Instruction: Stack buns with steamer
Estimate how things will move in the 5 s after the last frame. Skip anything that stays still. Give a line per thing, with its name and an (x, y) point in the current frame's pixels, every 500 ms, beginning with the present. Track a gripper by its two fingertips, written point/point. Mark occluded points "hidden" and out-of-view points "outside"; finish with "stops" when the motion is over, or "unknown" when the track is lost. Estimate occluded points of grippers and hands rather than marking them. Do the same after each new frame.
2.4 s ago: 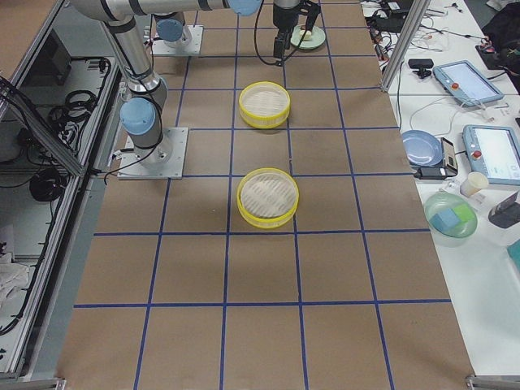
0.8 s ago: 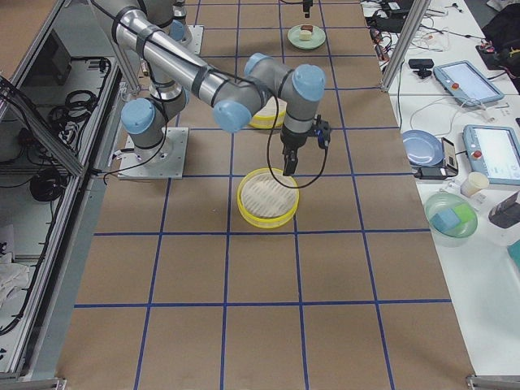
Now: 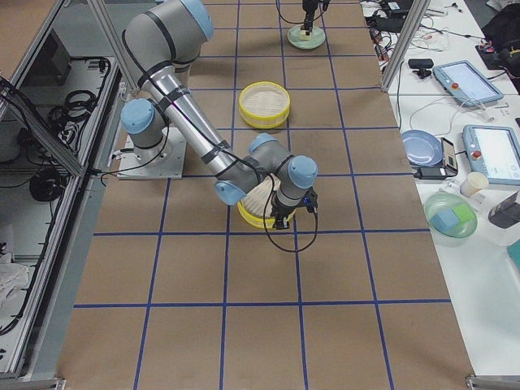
yellow steamer basket: (267, 197) (267, 197) (264, 163) (270, 126) (279, 89) (279, 83) (279, 84) (279, 85) (277, 87) (273, 93) (271, 93)
robot's left gripper: (312, 27)/(310, 35) (310, 34)/(309, 36) (309, 27)/(309, 28) (297, 33)/(297, 34) (276, 60)/(276, 60) (262, 79)/(262, 80) (262, 81)/(263, 83) (272, 68)/(274, 75) (294, 29)/(294, 40) (303, 10)/(301, 22) (310, 15)/(309, 27)
robot's right gripper: (273, 215)/(275, 228) (271, 218)/(271, 220) (267, 190)/(268, 193) (274, 136)/(274, 138) (278, 104)/(278, 106) (277, 102)/(277, 104) (276, 103)/(276, 105) (276, 103)/(276, 105) (278, 104)/(278, 106) (277, 107)/(277, 108) (275, 111)/(275, 113)

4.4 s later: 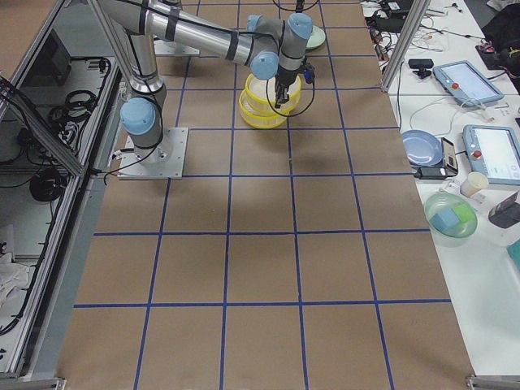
brown bun: hidden hidden hidden (307, 29) (305, 25) hidden hidden hidden (264, 66) (263, 74) (262, 80)
robot's left gripper: (302, 11)/(300, 23) (310, 13)/(308, 26) (310, 24)/(308, 34) (308, 28)/(308, 30) (304, 22)/(304, 23) (296, 21)/(296, 22) (288, 22)/(288, 23) (283, 28)/(283, 28) (268, 58)/(268, 59) (265, 78)/(265, 79) (267, 72)/(269, 77)
robot's right gripper: (277, 106)/(277, 107) (276, 111)/(276, 113) (274, 106)/(274, 108) (272, 106)/(272, 107) (270, 108)/(270, 109) (271, 109)/(271, 110) (270, 110)/(271, 111) (277, 89)/(281, 99) (283, 41)/(286, 56) (286, 31)/(286, 47) (284, 34)/(284, 50)

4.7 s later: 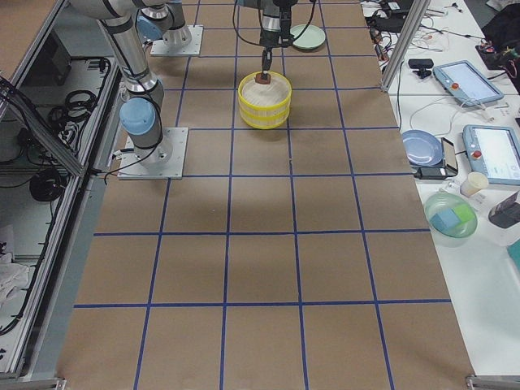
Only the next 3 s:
robot's left gripper: (266, 78)/(266, 80) (270, 64)/(272, 71) (285, 18)/(284, 31) outside outside stops

